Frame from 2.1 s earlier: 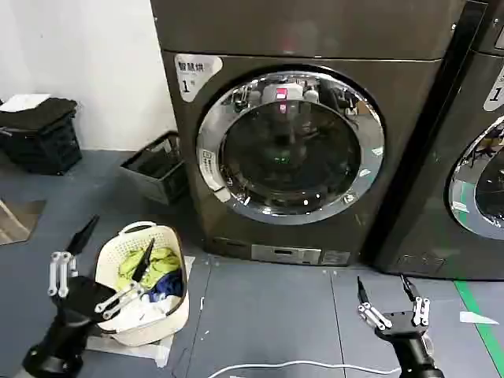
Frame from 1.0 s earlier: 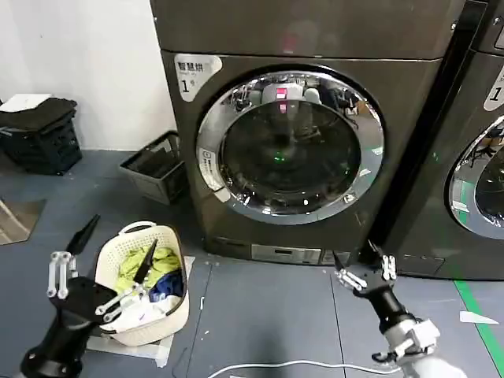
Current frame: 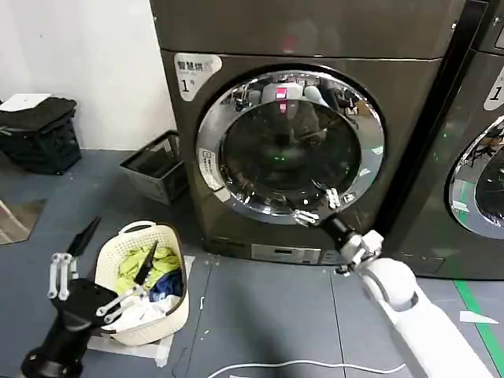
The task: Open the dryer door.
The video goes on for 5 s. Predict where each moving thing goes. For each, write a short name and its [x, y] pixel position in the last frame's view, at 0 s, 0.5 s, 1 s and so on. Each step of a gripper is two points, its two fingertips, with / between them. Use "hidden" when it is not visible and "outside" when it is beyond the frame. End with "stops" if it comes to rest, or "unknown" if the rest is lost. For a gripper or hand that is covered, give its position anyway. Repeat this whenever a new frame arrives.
round chrome-rimmed dryer door: [290, 147] [290, 147] [290, 147] [290, 147] [290, 147] [290, 147] [287, 148] [283, 151] [283, 160] [284, 172] [291, 185]
robot's left gripper: [107, 213]/[163, 240] [107, 213]/[163, 240] [108, 214]/[163, 241] [108, 214]/[163, 241] [107, 213]/[162, 240] [107, 214]/[162, 240] [106, 214]/[162, 241] [105, 213]/[161, 239] [104, 207]/[153, 232] [112, 203]/[157, 229] [126, 196]/[168, 224]
robot's right gripper: [267, 184]/[292, 169] [242, 173]/[266, 156] [223, 170]/[246, 152] [207, 169]/[229, 151] [194, 166]/[216, 148] [183, 164]/[206, 145] [168, 163]/[190, 142] [162, 179]/[180, 154] [170, 206]/[185, 174] [185, 237]/[193, 197] [220, 277]/[216, 228]

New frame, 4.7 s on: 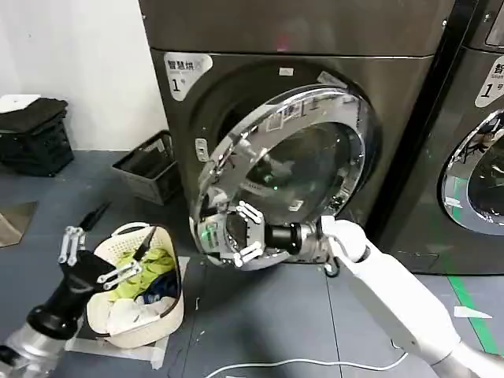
round chrome-rimmed dryer door: [284, 177] [296, 190] [307, 199] [316, 206] [321, 211] [347, 223] [388, 238] [437, 248] [465, 233] [476, 216] [476, 208]
robot's left gripper: [115, 199]/[159, 227] [135, 191]/[175, 221] [160, 181]/[193, 211] [208, 184]/[232, 216] [248, 193]/[266, 228] [288, 203]/[304, 240] [328, 210]/[343, 249] [375, 214]/[390, 253] [418, 211]/[435, 247] [420, 198]/[438, 229] [413, 198]/[433, 228]
robot's right gripper: [197, 253]/[200, 208] [236, 291]/[230, 239] [280, 290]/[278, 241] [339, 281]/[348, 238] [436, 259]/[474, 234] outside outside outside outside outside outside

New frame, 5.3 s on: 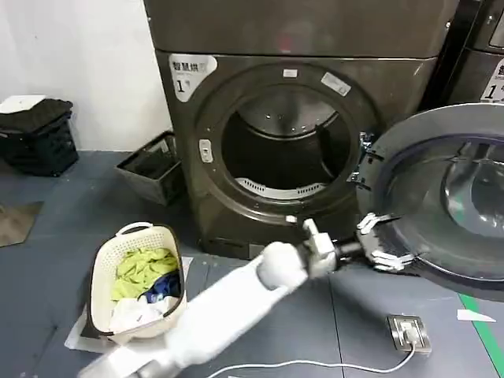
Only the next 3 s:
robot's left gripper: [438, 206]/[462, 240] [350, 228]/[363, 266] [270, 248]/[269, 281] [176, 273]/[153, 285] [140, 278]/[112, 277] stops

